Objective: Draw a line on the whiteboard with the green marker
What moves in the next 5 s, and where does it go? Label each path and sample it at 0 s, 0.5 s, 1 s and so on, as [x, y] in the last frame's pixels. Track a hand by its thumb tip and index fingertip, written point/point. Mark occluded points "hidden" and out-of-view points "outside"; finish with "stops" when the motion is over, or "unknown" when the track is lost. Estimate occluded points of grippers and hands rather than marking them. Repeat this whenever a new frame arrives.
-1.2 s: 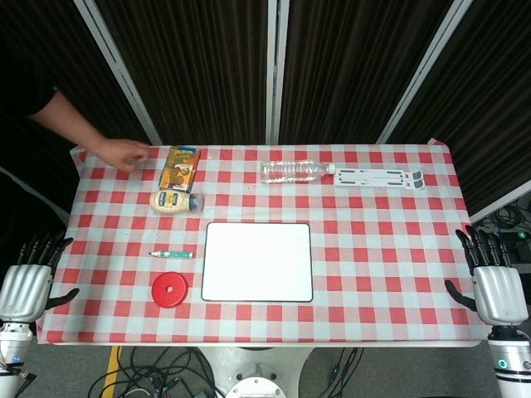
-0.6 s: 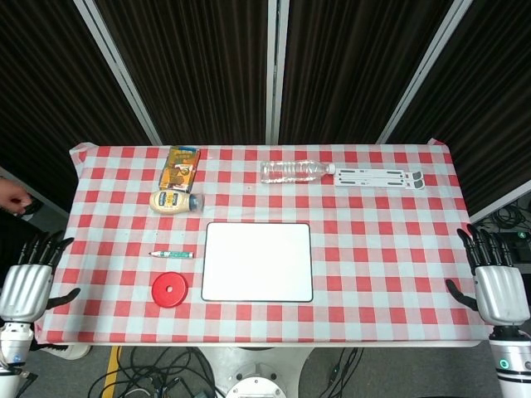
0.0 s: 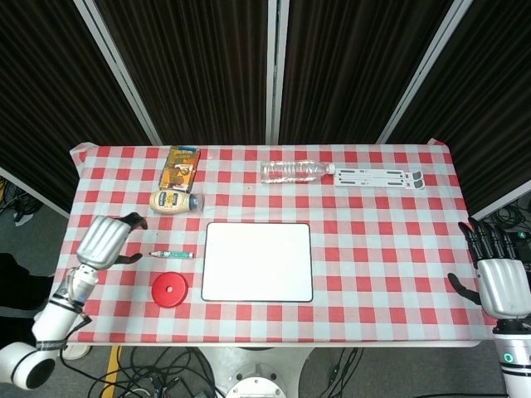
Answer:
green marker: [172, 255] [172, 255] [172, 255] [172, 255] [172, 254] [177, 252] [202, 248] [232, 252] [229, 256] [240, 257] [242, 259]
left robot hand: [141, 255]/[146, 227] [169, 264]/[182, 235] [190, 256]/[195, 248] [187, 257]/[191, 250] [187, 257]/[190, 251] [190, 256]/[193, 248] [214, 254]/[216, 244] [244, 259]/[246, 250] [240, 263]/[243, 255] [251, 263]/[254, 255] [252, 265]/[255, 257]
right robot hand: [450, 274]/[460, 223] [453, 277]/[464, 226] [456, 280]/[469, 229] [458, 281]/[470, 230] [457, 281]/[469, 230] [457, 281]/[469, 230] [456, 283]/[469, 230] [454, 285]/[466, 233] [453, 285]/[465, 234] [457, 286]/[470, 234] [459, 286]/[473, 234]

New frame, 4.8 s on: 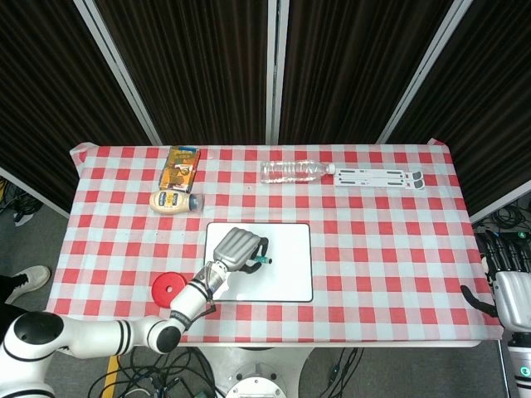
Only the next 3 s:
green marker: [250, 257] [230, 261] [244, 266] [246, 262] [211, 241] [186, 238] [182, 239]
left robot hand: [261, 264]/[263, 255] [240, 268]/[243, 260] [253, 273]/[256, 265] [254, 269]/[258, 258] [219, 249]/[228, 231] [198, 245]/[205, 226] [185, 245]/[195, 203]
right robot hand: [462, 287]/[476, 235] [455, 285]/[469, 234] [461, 287]/[474, 236] [466, 288]/[479, 237] [457, 284]/[470, 233] [461, 286]/[475, 234] [471, 290]/[486, 238]

